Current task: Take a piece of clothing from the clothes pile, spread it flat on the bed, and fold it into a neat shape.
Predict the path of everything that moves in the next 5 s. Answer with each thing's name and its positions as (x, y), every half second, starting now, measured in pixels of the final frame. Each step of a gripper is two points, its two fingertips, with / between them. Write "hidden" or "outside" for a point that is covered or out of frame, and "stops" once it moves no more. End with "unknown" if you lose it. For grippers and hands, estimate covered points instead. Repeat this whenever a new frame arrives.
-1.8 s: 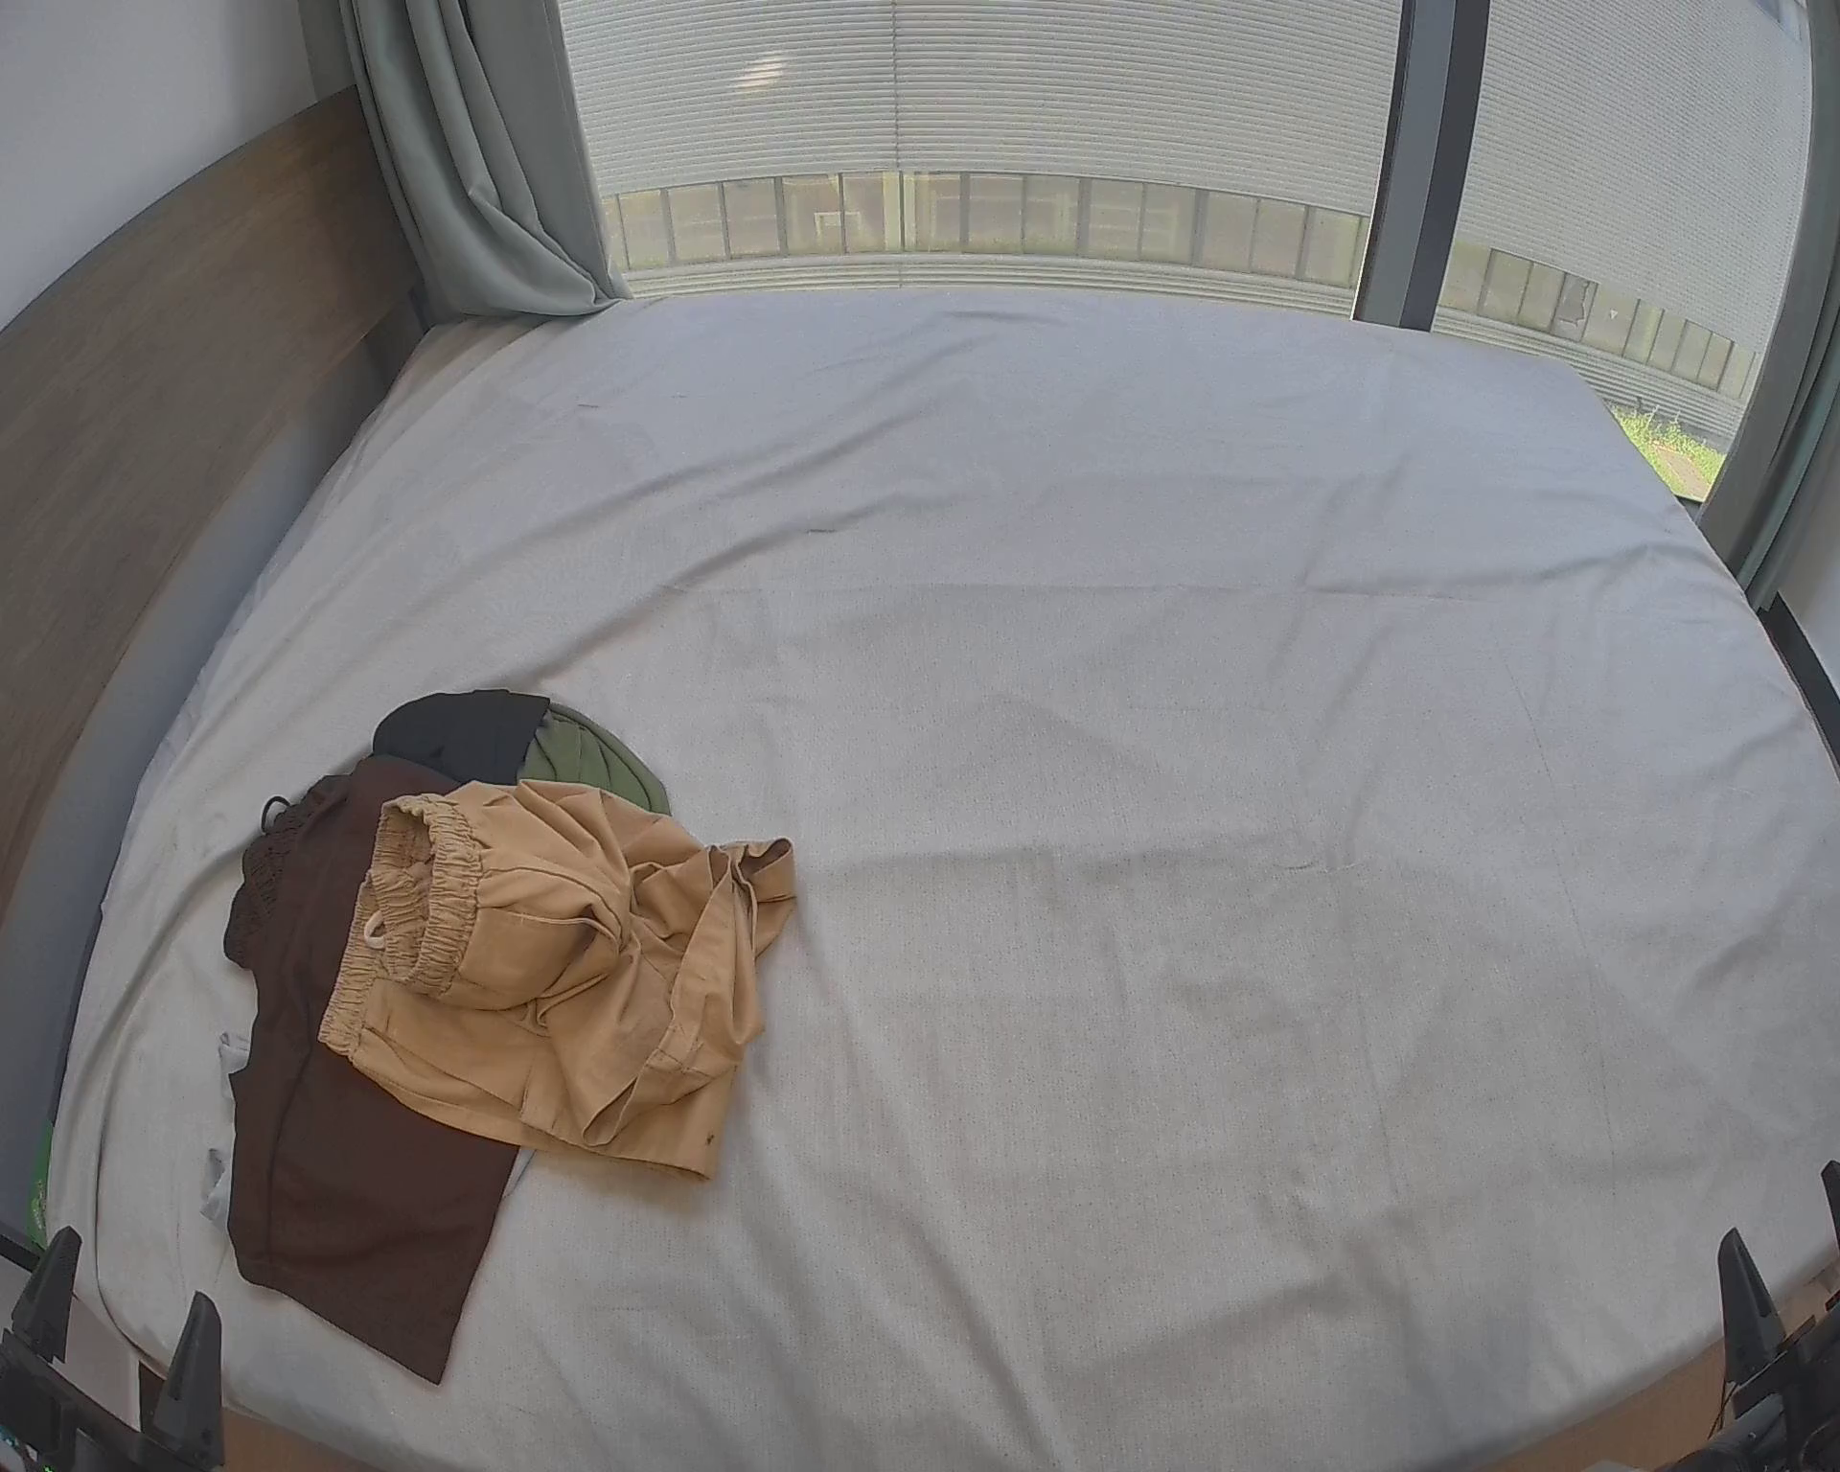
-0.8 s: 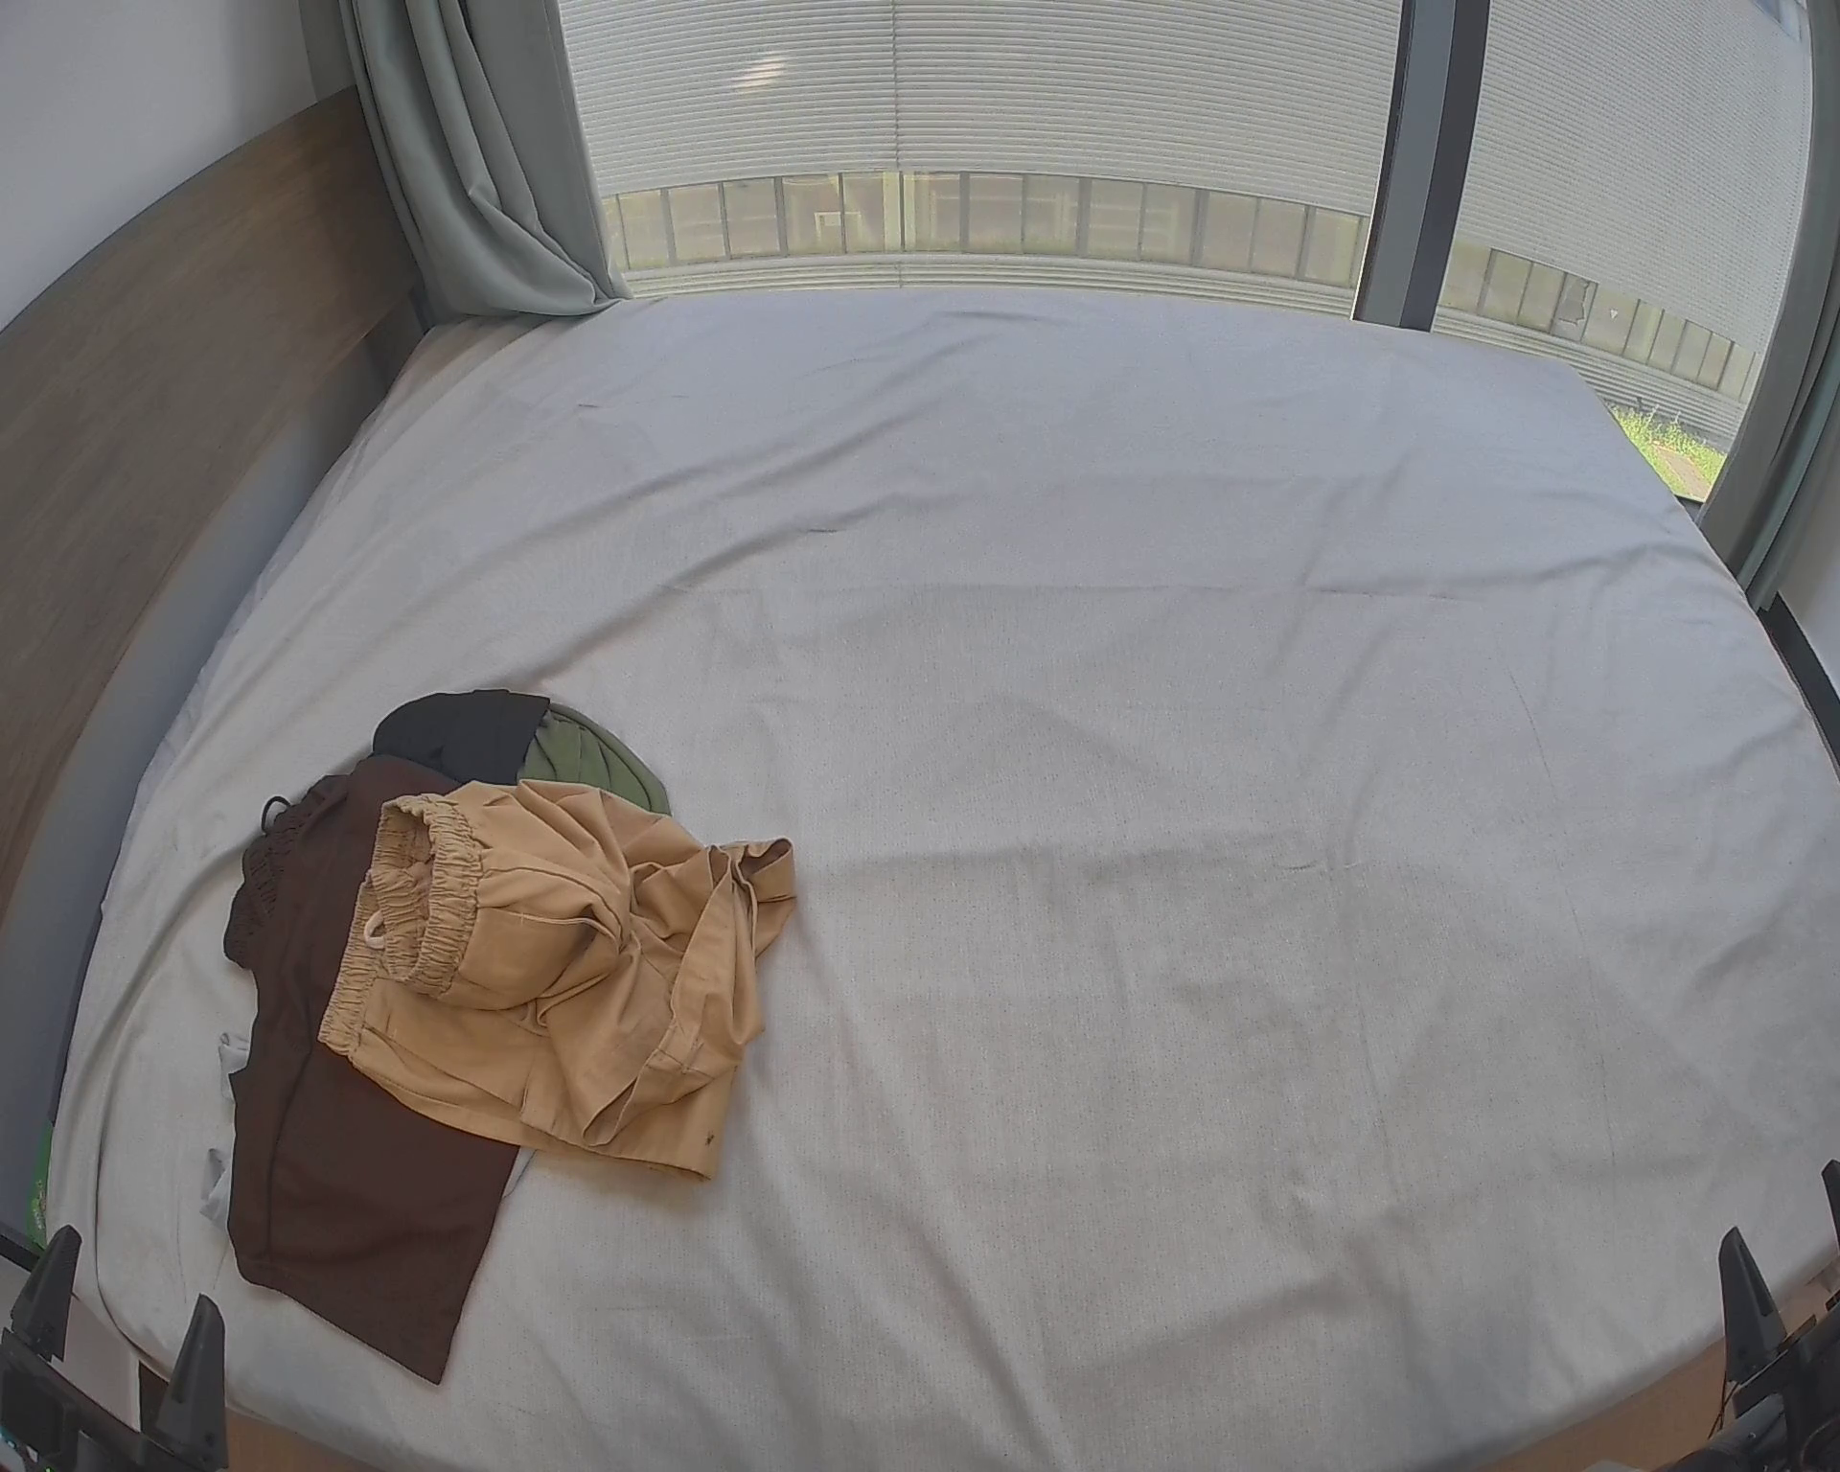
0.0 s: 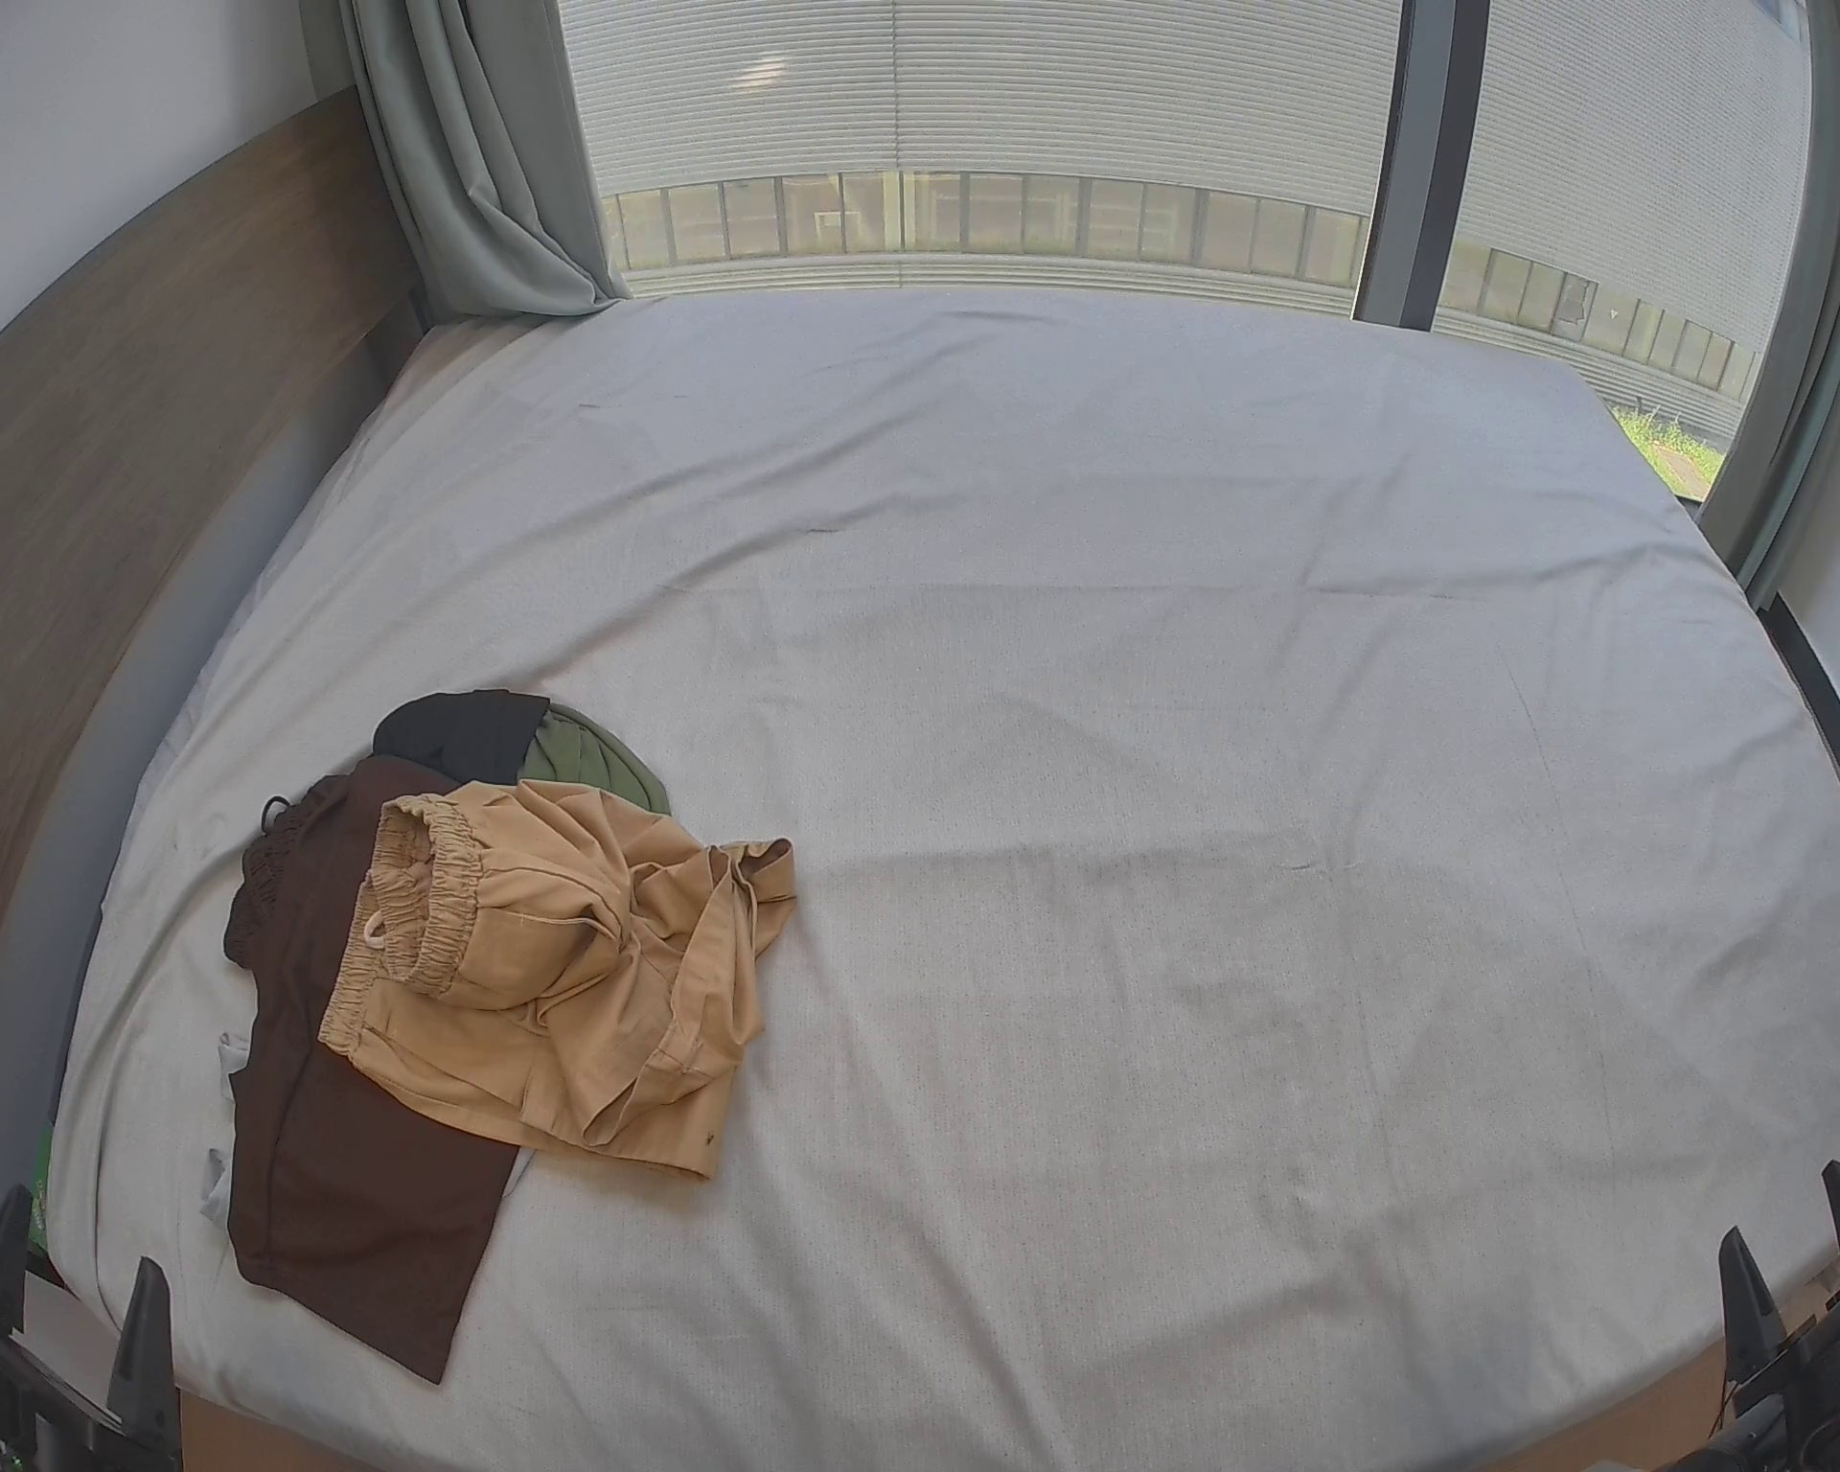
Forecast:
robot's left gripper: (30, 1190)/(151, 1262) (31, 1179)/(150, 1254) (43, 1140)/(152, 1213) (108, 1153)/(204, 1215) (124, 1098)/(217, 1145) (172, 1055)/(258, 1088) (197, 949)/(288, 951) (239, 901)/(328, 878) (293, 863)/(385, 831) (353, 861)/(445, 841) (387, 869)/(480, 862)

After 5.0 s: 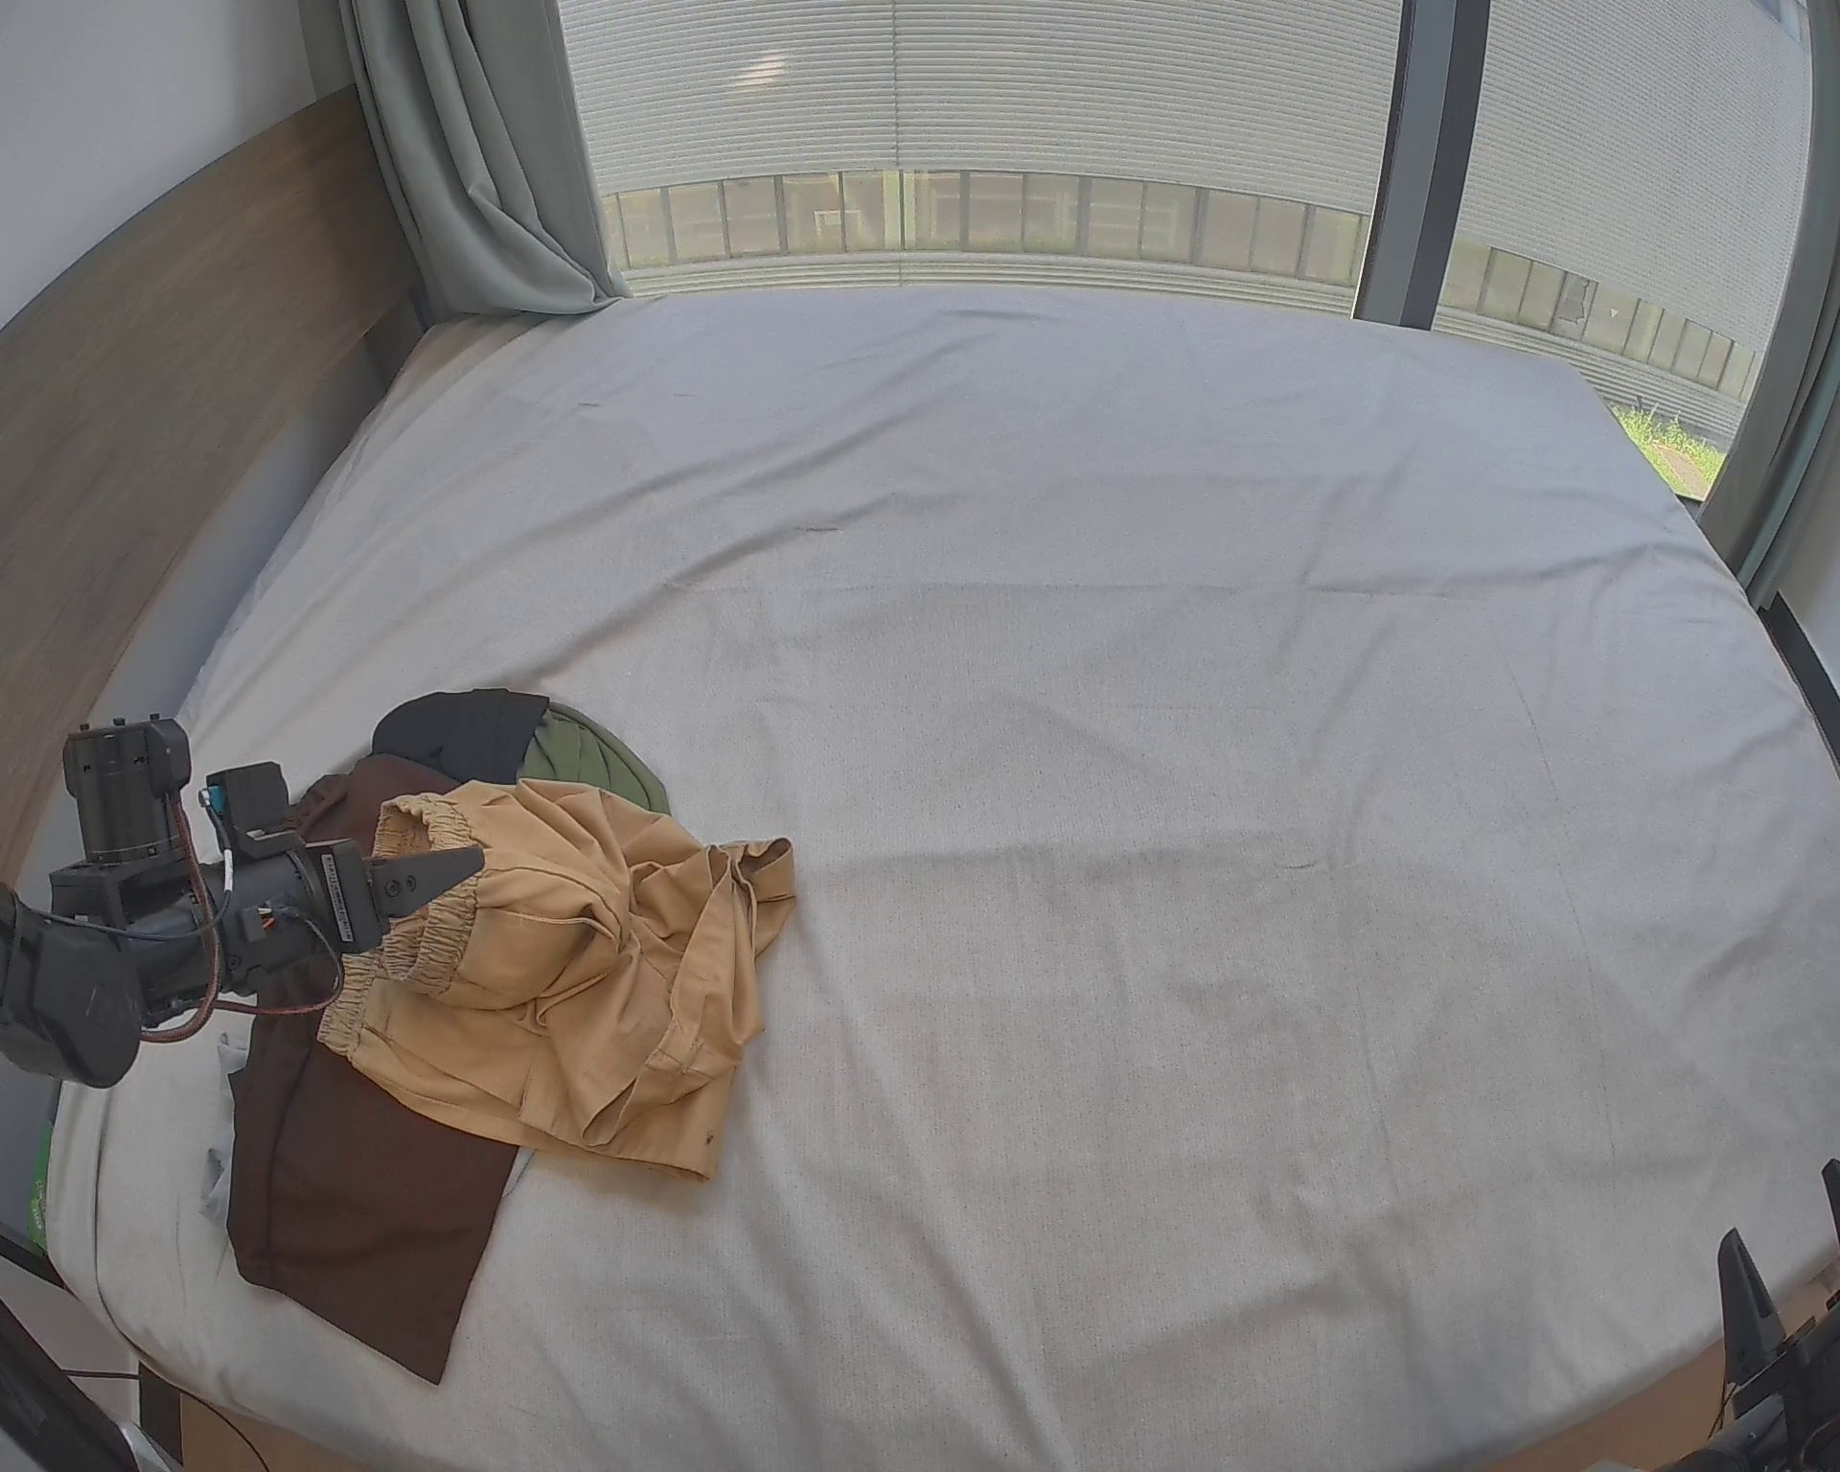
tan drawstring shorts: (564, 963) (564, 963) (564, 963) (564, 963) (565, 963) (567, 963) (569, 961) (569, 957) (570, 948) (582, 923) (639, 879)
robot's left gripper: (387, 869)/(480, 862) (419, 869)/(509, 867) (456, 881)/(544, 883) (482, 887)/(571, 890) (516, 896)/(542, 896) (520, 894)/(525, 894) (498, 849)/(503, 847) (492, 813)/(495, 810) (498, 775)/(502, 772) (517, 676)/(520, 671) (540, 568)/(544, 560)

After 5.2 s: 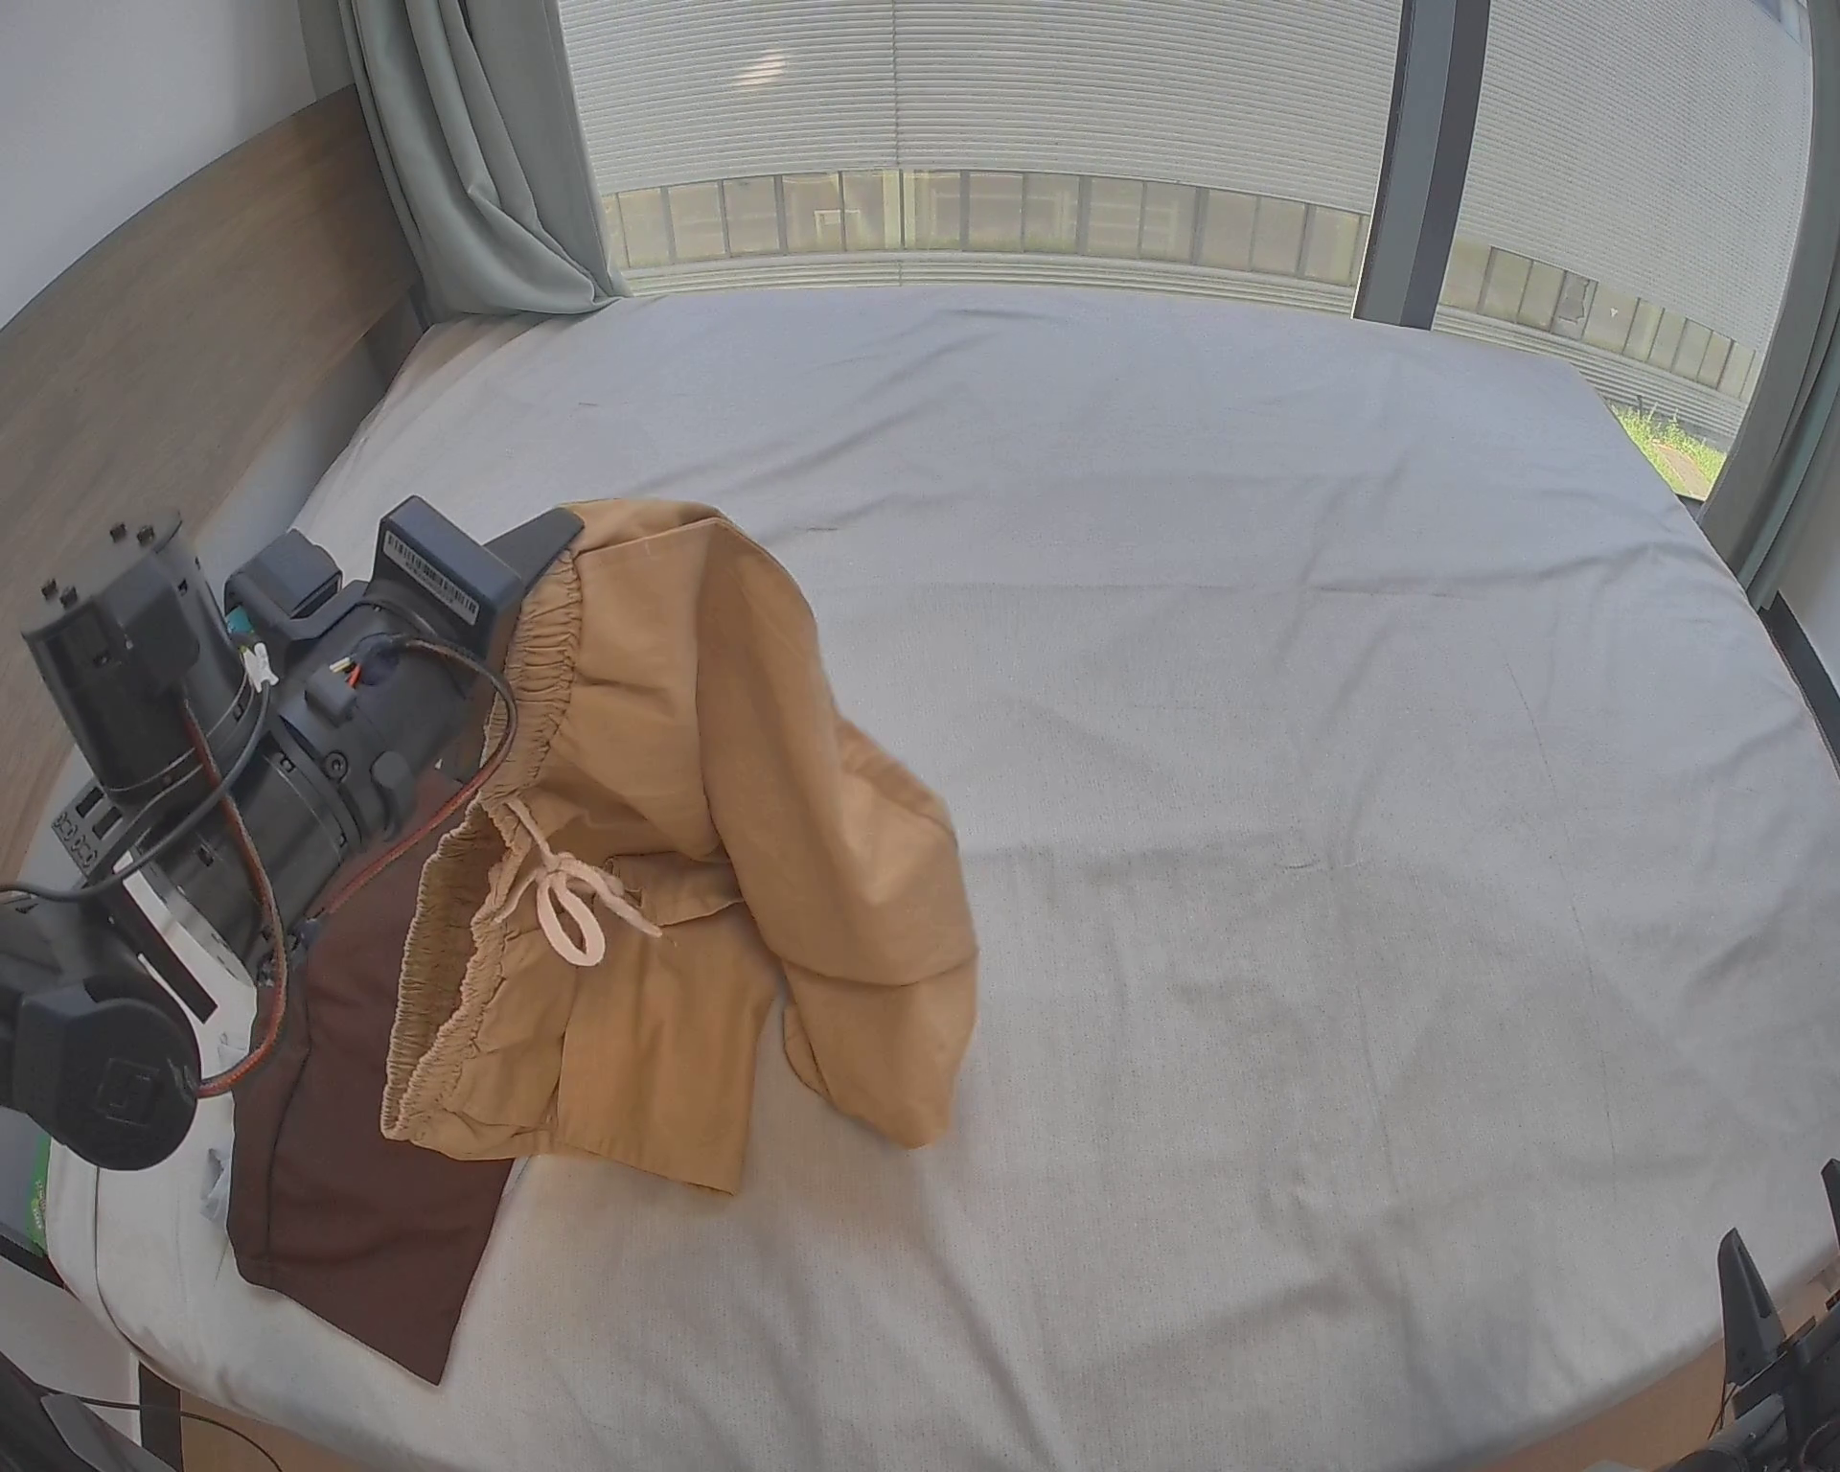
tan drawstring shorts: (673, 857) (761, 822) (857, 813) (980, 860) (1097, 852) (1200, 793) (1254, 773) (1112, 915) (1055, 992) (1024, 986) (1009, 983)
robot's left gripper: (569, 538)/(573, 529) (654, 465)/(658, 455) (833, 415)/(838, 404) (1110, 479)/(1118, 469) (1335, 547)/(1343, 538) (1450, 280)/(1455, 267) (1251, 304)/(1255, 290) (1073, 656)/(1079, 649) (833, 868)/(839, 867) (718, 913)/(725, 916) (691, 896)/(697, 900)

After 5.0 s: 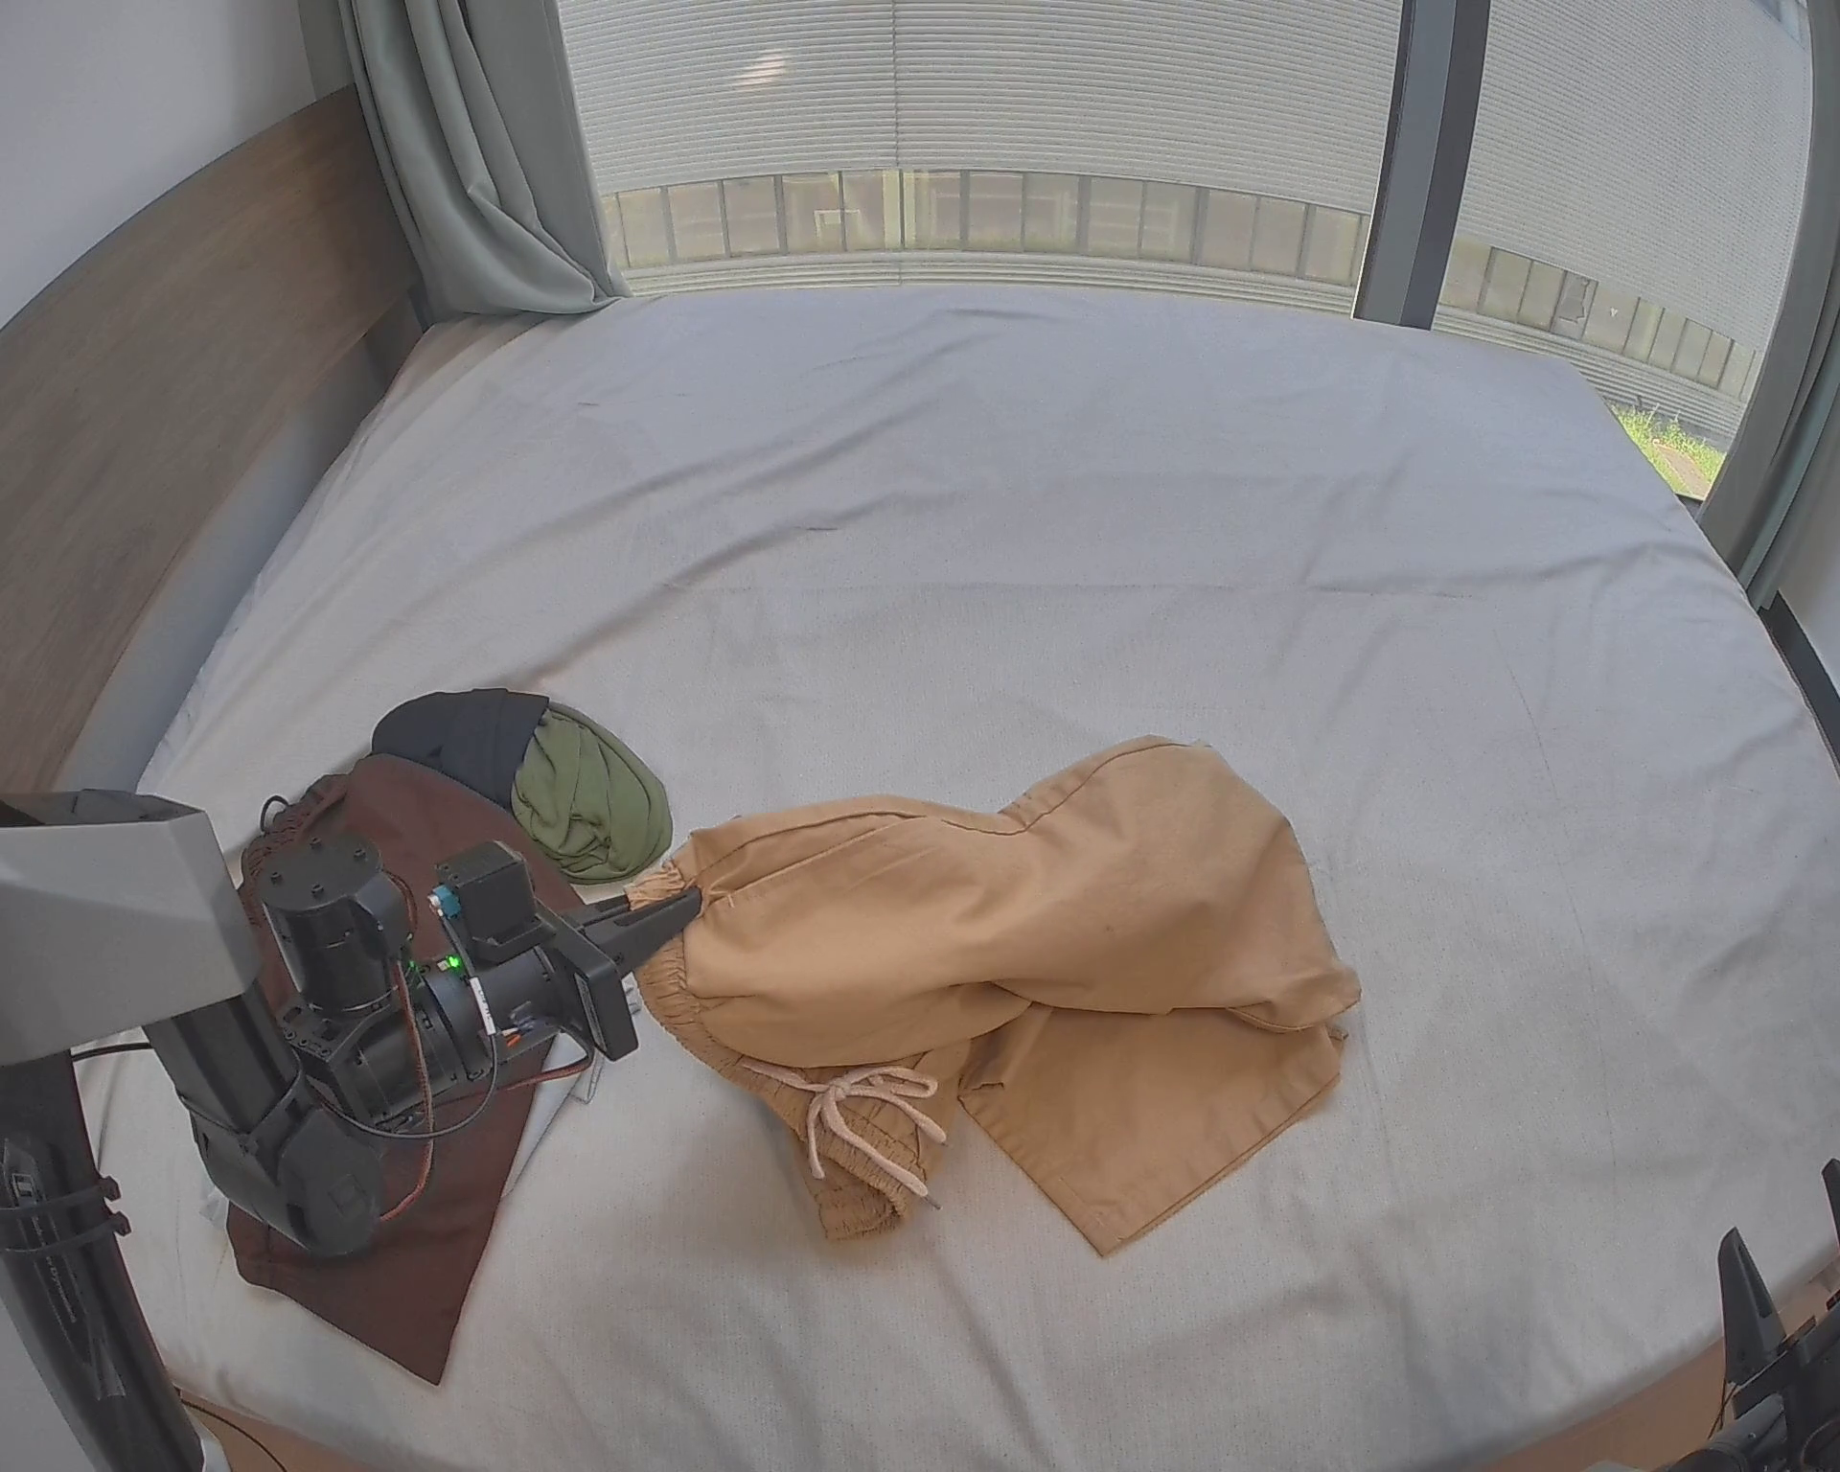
robot's left gripper: (691, 896)/(697, 900) (687, 896)/(693, 899) (691, 900)/(697, 904) (689, 893)/(695, 896) (690, 901)/(696, 905) (692, 897)/(698, 901) (693, 880)/(699, 883) (687, 852)/(693, 855) (690, 840)/(696, 843) stops
robot's right gripper: (1733, 1231)/(1829, 1164) (1732, 1232)/(1829, 1164) (1832, 1146)/outside (1833, 984)/outside (1747, 914)/(1824, 864) (1640, 976)/(1720, 923) (1558, 973)/(1623, 937) (1502, 895)/(1560, 894) (1447, 824)/(1506, 841) (1395, 848)/(1455, 875) (1358, 875)/(1424, 901)

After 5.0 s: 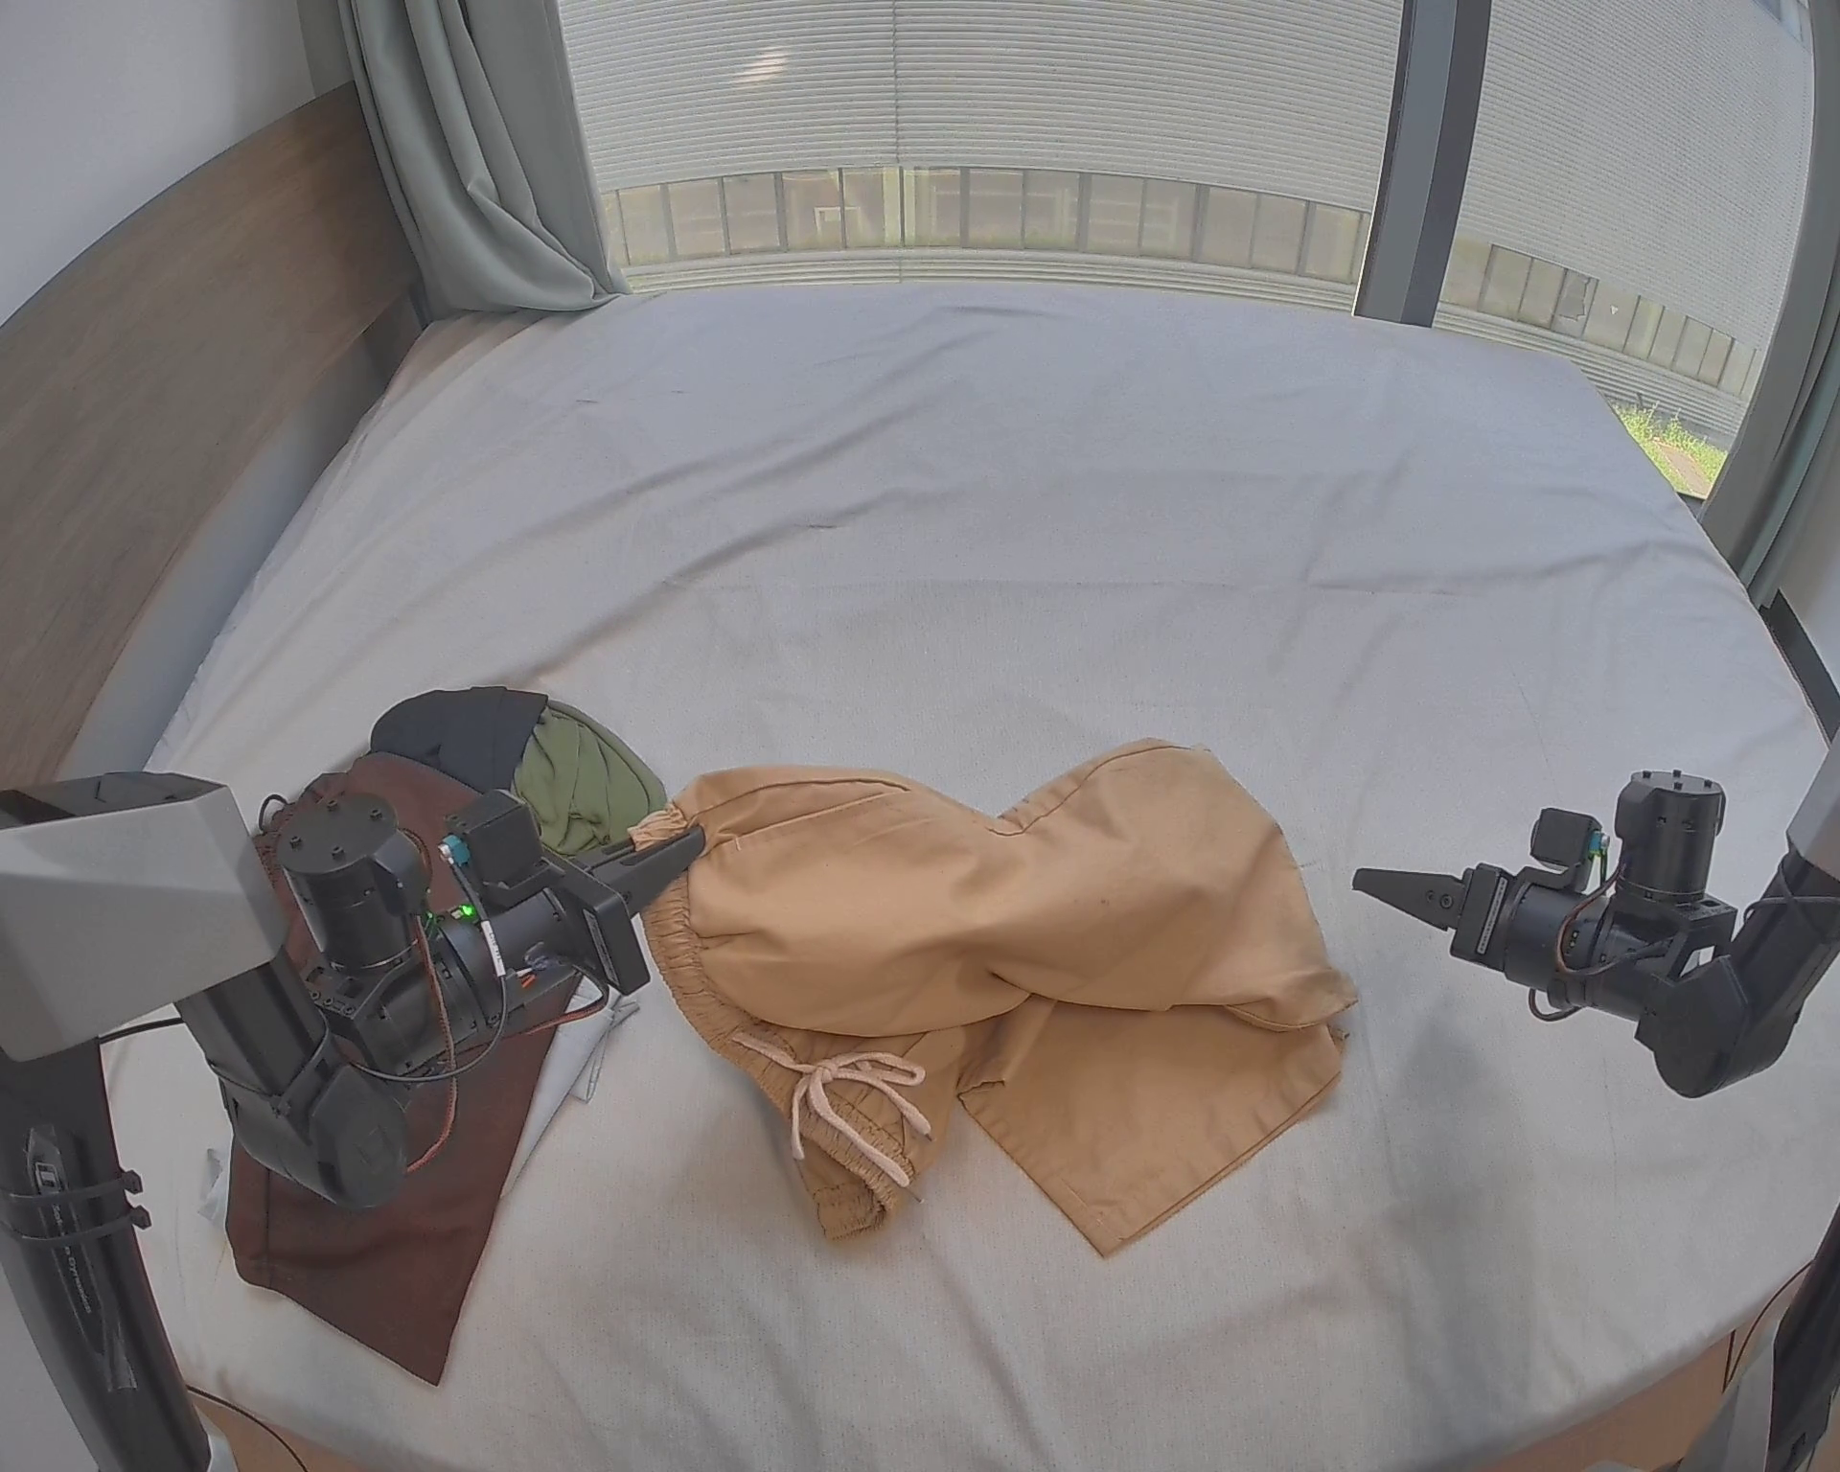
robot's left gripper: (695, 836)/(701, 839) (696, 835)/(702, 838) (696, 828)/(702, 831) (692, 824)/(698, 826) (656, 783)/(661, 785) (640, 781)/(645, 783) (644, 793)/(650, 795) (644, 791)/(650, 793) (651, 798)/(657, 800) stops
robot's right gripper: (1358, 875)/(1424, 901) (1319, 910)/(1383, 944) (1288, 944)/(1355, 975) (1309, 970)/(1317, 973) (1289, 986)/(1294, 986) (1262, 1169)/(1267, 1167) (1253, 1200)/(1260, 1197) (1233, 1094)/(1317, 1059) (1256, 972)/(1337, 959) (1240, 921)/(1318, 922) (1226, 909)/(1304, 911)

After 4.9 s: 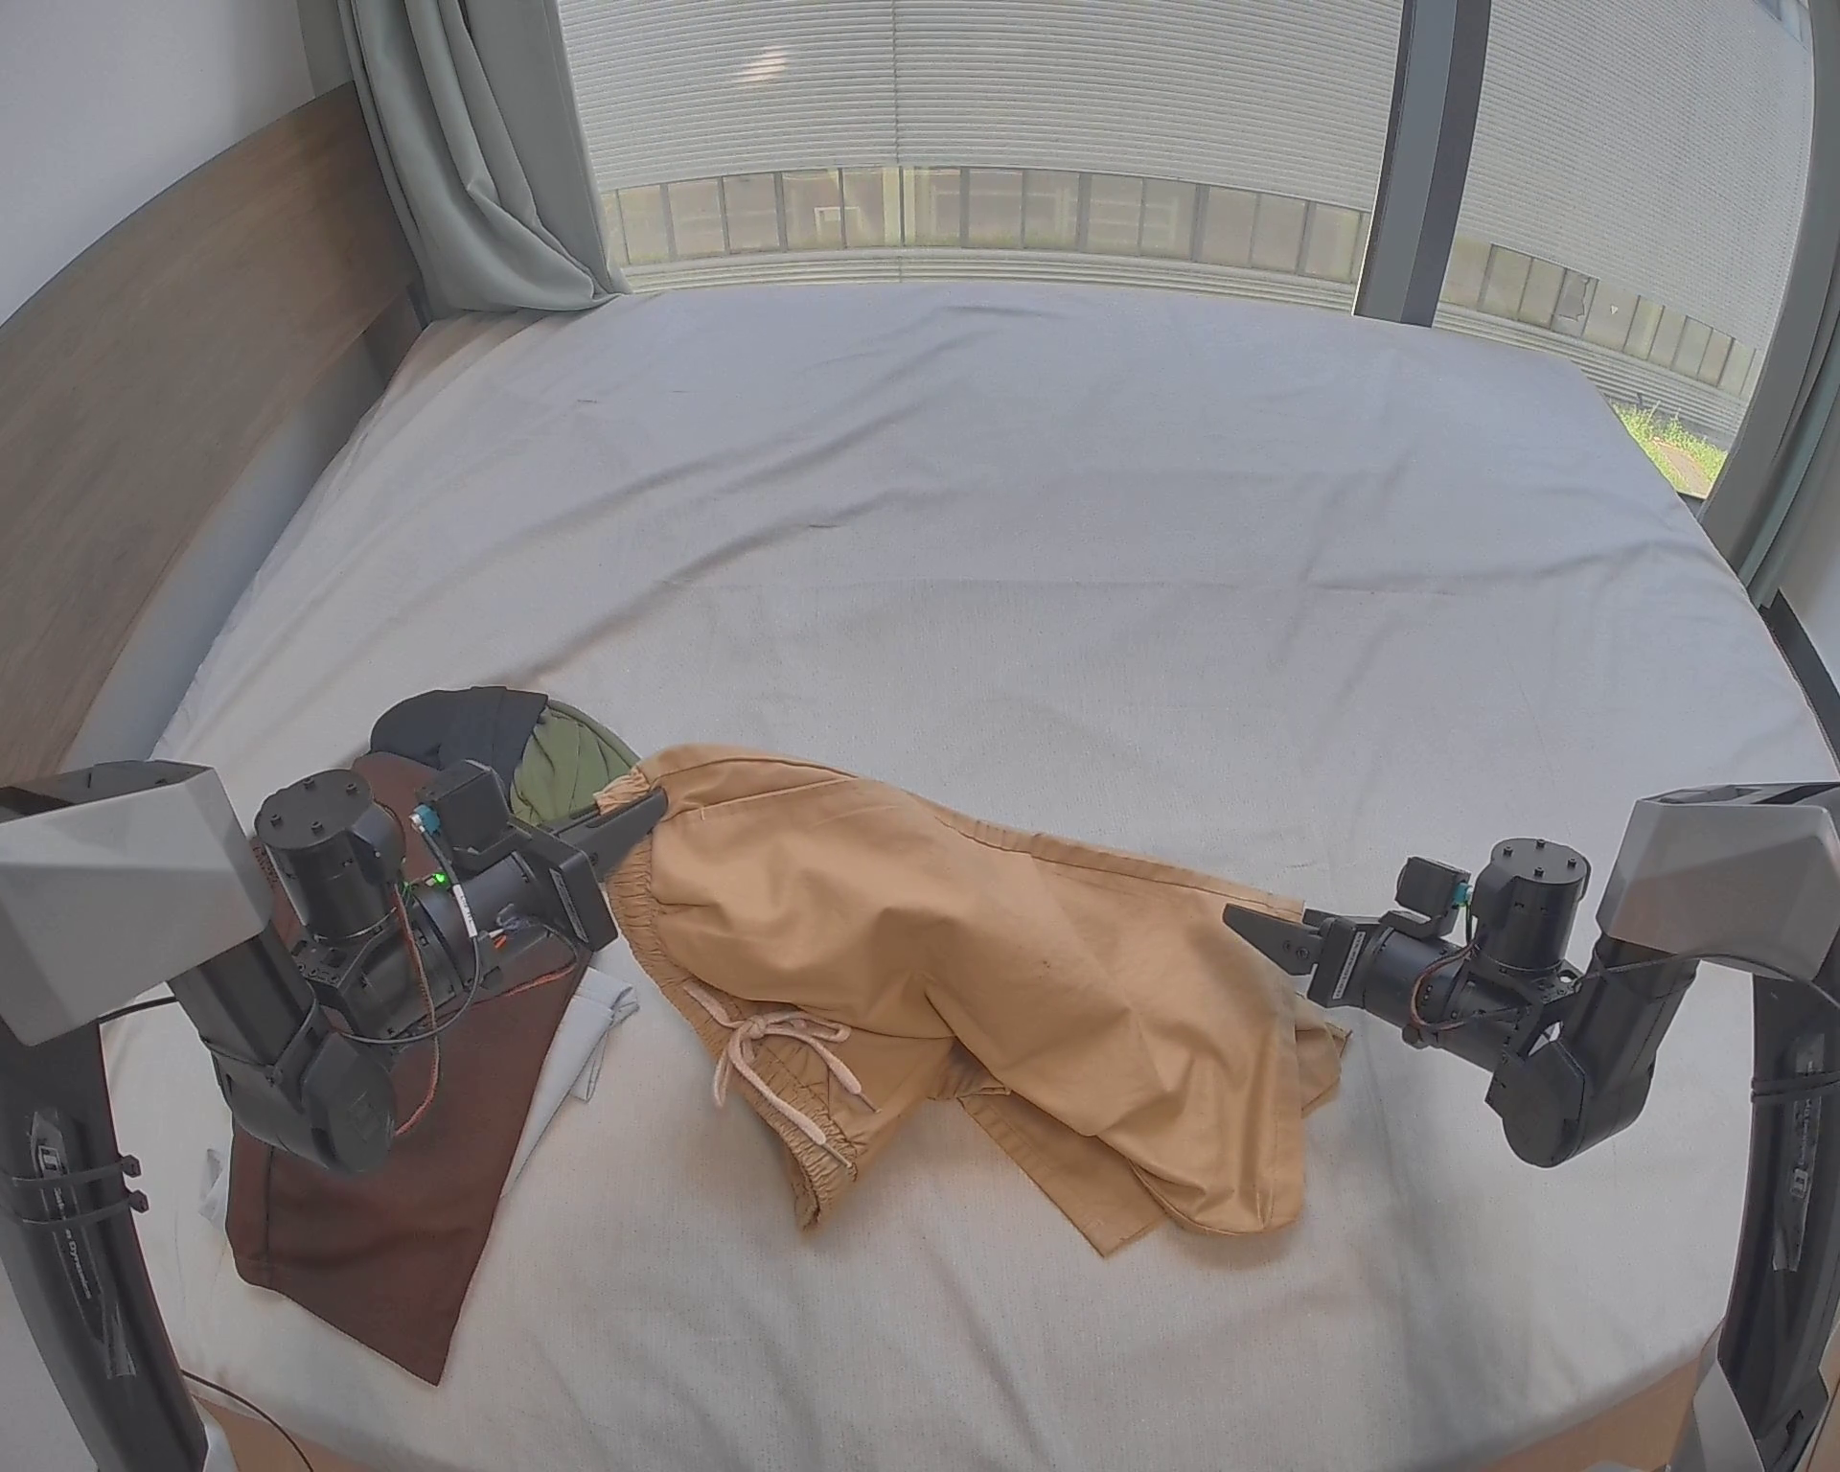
tan drawstring shorts: (975, 989) (975, 989) (977, 987) (978, 986) (979, 986) (980, 986) (980, 986) (980, 982) (980, 978) (986, 961) (992, 940)
robot's left gripper: (659, 800)/(664, 802) (659, 799)/(664, 801) (660, 799)/(666, 801) (661, 799)/(666, 801) (662, 798)/(667, 800) (658, 788)/(664, 790) (655, 787)/(661, 789) (658, 788)/(664, 790) (661, 789)/(666, 790) (663, 780)/(669, 782) (668, 739)/(674, 741)
robot's right gripper: (1230, 907)/(1307, 910) (1218, 909)/(1293, 911) (1223, 894)/(1286, 901) (1206, 879)/(1264, 899) (1206, 881)/(1242, 894) (1233, 931)/(1235, 932) (1239, 931)/(1241, 931) (1201, 863)/(1243, 882) (1210, 848)/(1238, 863) (1226, 839)/(1228, 840) (1246, 791)/(1248, 792)

